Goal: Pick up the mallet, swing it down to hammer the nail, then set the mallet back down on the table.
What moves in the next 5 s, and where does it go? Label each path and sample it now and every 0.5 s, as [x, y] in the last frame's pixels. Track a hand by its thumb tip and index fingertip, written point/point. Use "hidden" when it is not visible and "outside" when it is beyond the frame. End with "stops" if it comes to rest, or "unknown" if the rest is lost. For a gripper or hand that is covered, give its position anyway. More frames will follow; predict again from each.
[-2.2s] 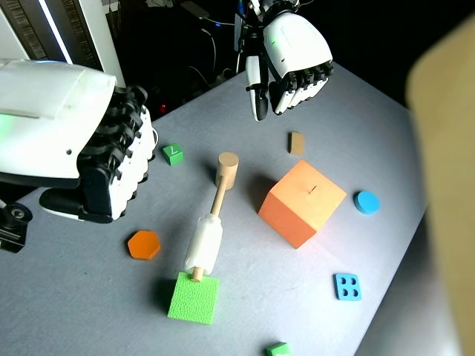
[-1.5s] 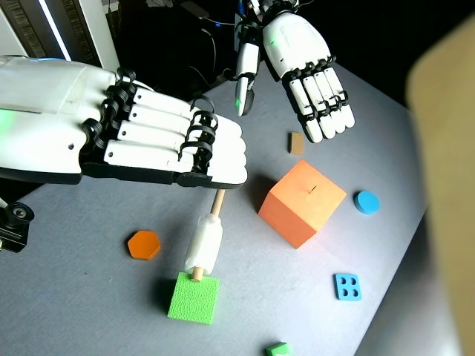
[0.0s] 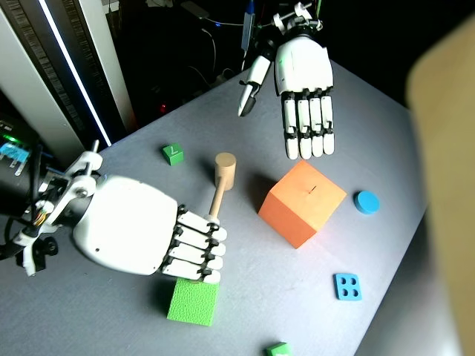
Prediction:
wooden mallet with white grip: [209, 220] [210, 220] [210, 220] [209, 220] [207, 220] [206, 219] [203, 219] [197, 218] [185, 222] [185, 222] [219, 200]
large green textured cube: [193, 300] [193, 300] [193, 300] [193, 300] [193, 299] [191, 298] [190, 298] [191, 300] [192, 300] [187, 306] [186, 307]
left robot hand: [172, 219]/[222, 234] [186, 221]/[246, 234] [192, 224]/[253, 237] [194, 227]/[252, 240] [194, 228]/[248, 240] [194, 227]/[242, 240] [195, 226]/[226, 236] [194, 225]/[206, 231] [182, 225]/[190, 232] [176, 216]/[182, 233] [222, 191]/[216, 214]
right robot hand: [241, 114]/[293, 157] [248, 123]/[300, 165] [248, 129]/[298, 171] [247, 132]/[295, 174] [246, 134]/[295, 175] stops

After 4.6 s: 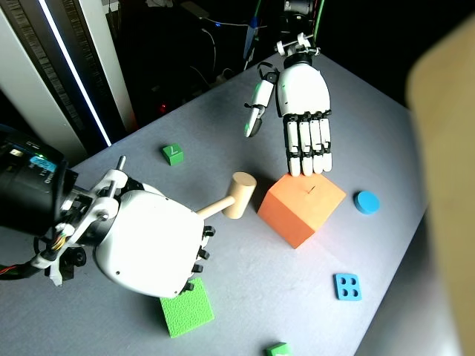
wooden mallet with white grip: [186, 222] [228, 194] [269, 189] [246, 209] [220, 216] [242, 213] [264, 210] [257, 221] [208, 227] [183, 220] [193, 208]
left robot hand: [175, 214]/[180, 233] [233, 186]/[225, 209] [265, 178]/[269, 205] [254, 200]/[247, 220] [229, 204]/[220, 226] [245, 201]/[243, 223] [262, 198]/[266, 220] [257, 209]/[257, 231] [205, 215]/[206, 236] [179, 209]/[187, 225] [192, 197]/[202, 211]

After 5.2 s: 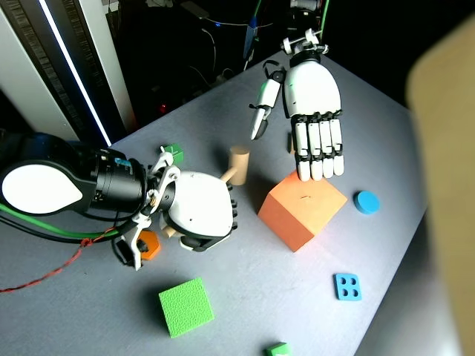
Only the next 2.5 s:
wooden mallet with white grip: [202, 200] [200, 209] [199, 218] [201, 221] stops
left robot hand: [202, 190]/[212, 204] [204, 190]/[221, 205] [207, 189]/[229, 207] [205, 180]/[240, 205] [174, 192]/[209, 221] [136, 207]/[177, 235]
right robot hand: [254, 139]/[304, 179] [252, 127]/[302, 171] [251, 115]/[300, 162] [250, 109]/[300, 158] [244, 108]/[291, 158] [245, 111]/[287, 145]

